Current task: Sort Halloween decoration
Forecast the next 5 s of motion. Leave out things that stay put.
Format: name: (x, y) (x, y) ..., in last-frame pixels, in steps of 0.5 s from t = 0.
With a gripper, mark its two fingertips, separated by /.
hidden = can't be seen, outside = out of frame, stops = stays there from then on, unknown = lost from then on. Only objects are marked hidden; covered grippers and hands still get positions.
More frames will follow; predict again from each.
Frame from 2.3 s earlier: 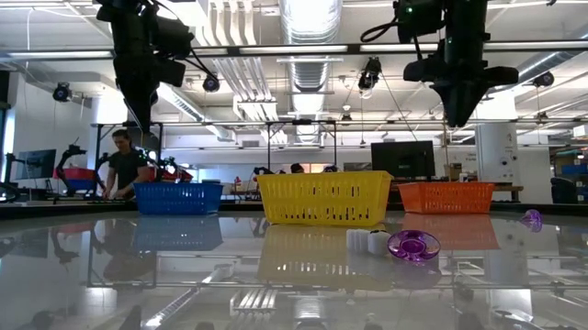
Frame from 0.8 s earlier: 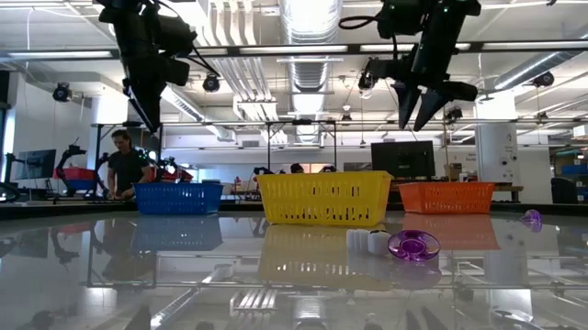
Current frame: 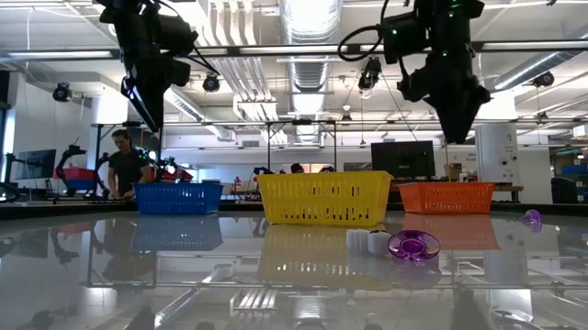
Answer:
small purple ring: (532, 218) (532, 218) (532, 218) (532, 218) (532, 218) (531, 217) (499, 200) (430, 165) (355, 142) (302, 146) (265, 150)
robot's left gripper: (156, 131)/(159, 127) (155, 131)/(159, 127) (155, 131)/(159, 127) (155, 131)/(159, 127) (155, 131)/(159, 127) (155, 131)/(159, 127) (155, 131)/(159, 127) (153, 131)/(158, 127) (150, 132)/(155, 127) (143, 132)/(147, 128) (144, 131)/(146, 127)
robot's right gripper: (452, 144)/(460, 145) (507, 166)/(512, 167) (520, 196)/(535, 194) (528, 208)/(542, 206) (534, 224)/(546, 222) (539, 225)/(540, 225) (515, 213)/(515, 213) (434, 169)/(435, 169) (355, 148)/(355, 148) (300, 151)/(300, 151) (257, 148)/(257, 148)

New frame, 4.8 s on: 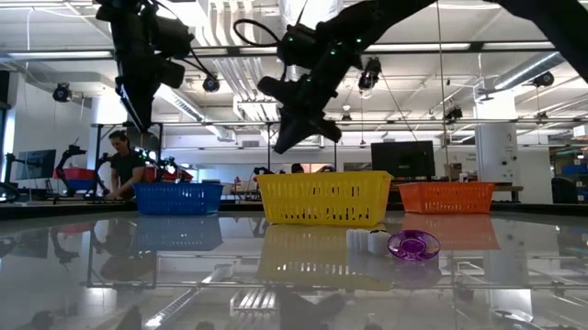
small purple ring: (279, 148) (243, 152) (215, 156) (207, 154) (205, 163) hidden hidden hidden hidden hidden hidden
robot's left gripper: (144, 132)/(146, 128) (144, 128)/(145, 124) (146, 126)/(147, 122) (148, 126)/(149, 122) (148, 126)/(148, 122) (148, 126)/(148, 122) (144, 126)/(144, 122) (142, 126)/(143, 122) (149, 130)/(149, 126) (156, 140)/(158, 137) (156, 139)/(158, 136)
robot's right gripper: (279, 153)/(279, 153) (231, 152)/(231, 152) (214, 161)/(214, 161) (204, 156)/(204, 156) (201, 167)/(201, 168) (201, 172)/(201, 172) (197, 172)/(201, 176) (234, 150)/(240, 154) (285, 144)/(294, 147) (315, 178)/(323, 179) (323, 203)/(331, 205)

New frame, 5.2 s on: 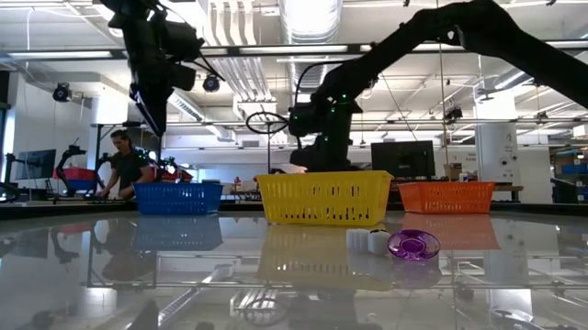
robot's left gripper: (159, 136)/(161, 133) (161, 133)/(164, 130) (159, 134)/(161, 130) (158, 134)/(160, 130) (157, 134)/(159, 130) (157, 134)/(158, 130) (157, 134)/(158, 130) (157, 134)/(158, 130) (165, 129)/(165, 121) (164, 129)/(160, 120) (170, 123)/(161, 115)
robot's right gripper: (321, 209)/(329, 211) (321, 217)/(328, 218) (327, 213)/(327, 213) (344, 176)/(344, 176) (335, 155)/(335, 155) (324, 161)/(324, 161) (330, 184)/(330, 184) (317, 183)/(322, 186) (310, 124)/(320, 132) (342, 64)/(352, 68) (358, 47)/(368, 50)

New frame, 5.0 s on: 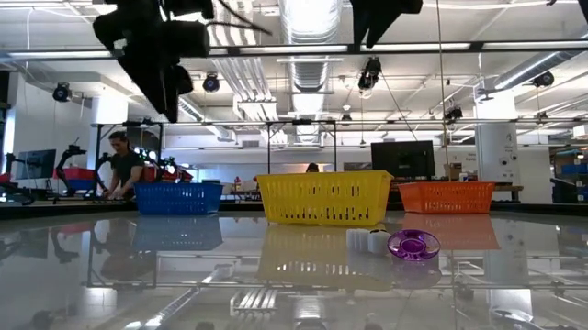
white plastic vampire teeth: (368, 241) (368, 241) (368, 241) (368, 241) (368, 241) (368, 241) (368, 241) (368, 241) (370, 241) (356, 213) (328, 157)
robot's left gripper: (170, 123)/(161, 115) (226, 86)/(219, 74) (265, 62)/(256, 50) (285, 90)/(268, 81) (276, 140)/(245, 132) (332, 153)/(297, 148) (354, 197)/(313, 197) (378, 239)/(336, 246) (372, 245)/(358, 248) (326, 232)/(326, 232) (322, 155)/(322, 155)
robot's right gripper: (358, 47)/(368, 50) (373, 17)/(382, 24) (376, 11)/(385, 18) (379, 10)/(386, 17) (396, 4)/(404, 9) stops

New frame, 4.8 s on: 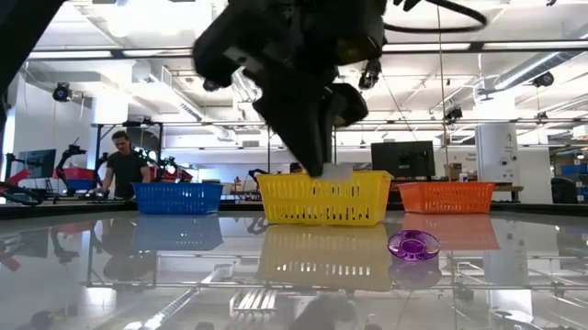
white plastic vampire teeth: (334, 171) (320, 136) (311, 120) (301, 104) (307, 94) (312, 90) (315, 89) stops
robot's left gripper: (317, 175)/(317, 175) (310, 137)/(310, 137) (293, 111)/(293, 111) (294, 101)/(294, 101) (298, 98)/(298, 98) (302, 96)/(302, 96) (309, 90)/(309, 90) stops
robot's right gripper: (395, 8)/(403, 13) (395, 7)/(403, 13) (397, 13)/(404, 20) (364, 14)/(373, 24) (325, 42)/(335, 53) (319, 74)/(329, 84) (315, 79)/(323, 90) (318, 86)/(324, 95) (315, 85)/(320, 92) (317, 88)/(322, 94) (319, 90)/(319, 91)

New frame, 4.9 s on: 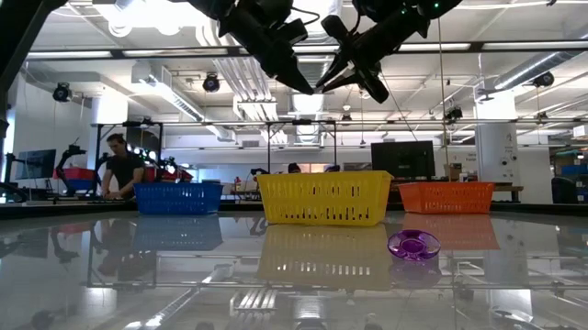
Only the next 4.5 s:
white plastic vampire teeth: (318, 89) (325, 98) (347, 116) (407, 144) hidden hidden hidden hidden hidden hidden
robot's left gripper: (312, 91)/(312, 91) (311, 93)/(310, 92) (302, 95)/(302, 96) (282, 105)/(281, 105) (276, 109)/(275, 109) (275, 109)/(275, 109) (243, 121)/(242, 119) (229, 114)/(229, 110) (226, 93)/(225, 88) (217, 66)/(211, 58)
robot's right gripper: (319, 90)/(319, 91) (321, 93)/(321, 93) (346, 115)/(346, 116) (414, 142)/(414, 142) (445, 173)/(445, 173) (447, 182)/(452, 182) (436, 160)/(447, 159) (456, 142)/(464, 143) (461, 113)/(472, 116) (473, 100)/(486, 105)

